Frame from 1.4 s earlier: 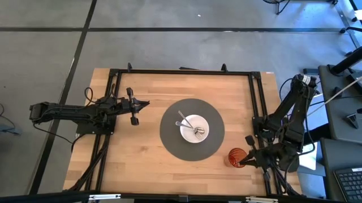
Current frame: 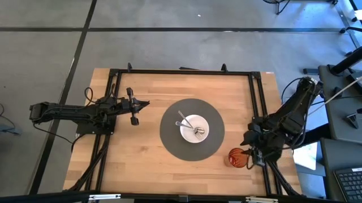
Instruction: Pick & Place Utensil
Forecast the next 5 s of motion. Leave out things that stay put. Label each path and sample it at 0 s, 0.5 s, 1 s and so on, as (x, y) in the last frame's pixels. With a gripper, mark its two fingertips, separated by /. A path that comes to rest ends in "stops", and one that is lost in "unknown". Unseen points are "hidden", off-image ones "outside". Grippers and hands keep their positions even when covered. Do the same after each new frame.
orange translucent cup: (236, 158) (235, 155) (233, 152) (231, 149) (223, 121) (220, 113) (218, 111) (217, 112) stops
robot's right gripper: (241, 153)/(241, 146) (239, 155)/(239, 145) (236, 151)/(236, 147) (233, 140)/(233, 139) (228, 108)/(228, 107) (221, 103)/(221, 102) (222, 103)/(222, 102) (217, 105)/(218, 105) (217, 106)/(218, 103) (216, 99)/(218, 93) (235, 100)/(235, 100)

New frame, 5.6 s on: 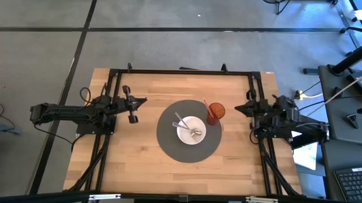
robot's left gripper: (147, 99)/(147, 99) (149, 101)/(149, 101) (149, 103)/(149, 103) (151, 109)/(151, 109) (142, 109)/(142, 109) (143, 112)/(143, 113) stops
robot's right gripper: (236, 108)/(236, 107) (230, 113)/(230, 113) (226, 112)/(226, 112) (226, 115)/(226, 114) (227, 116)/(227, 116) stops

